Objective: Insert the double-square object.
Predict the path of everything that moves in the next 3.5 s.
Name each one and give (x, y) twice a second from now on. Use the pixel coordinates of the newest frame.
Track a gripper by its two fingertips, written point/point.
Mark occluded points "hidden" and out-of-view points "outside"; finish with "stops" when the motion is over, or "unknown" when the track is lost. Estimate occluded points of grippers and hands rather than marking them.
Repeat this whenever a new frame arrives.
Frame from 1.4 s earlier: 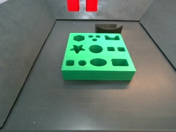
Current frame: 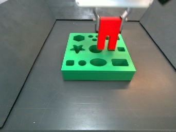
red double-square peg: (109, 32) (114, 33) (119, 34) (122, 34) (119, 35) (124, 35) (121, 36) (118, 36)
robot gripper: (97, 31)/(121, 32) (103, 32)/(125, 33) (108, 32)/(130, 33) (111, 33)/(133, 33) (108, 33)/(130, 34) (112, 34)/(135, 34) (109, 35)/(131, 35) (106, 36)/(128, 36)

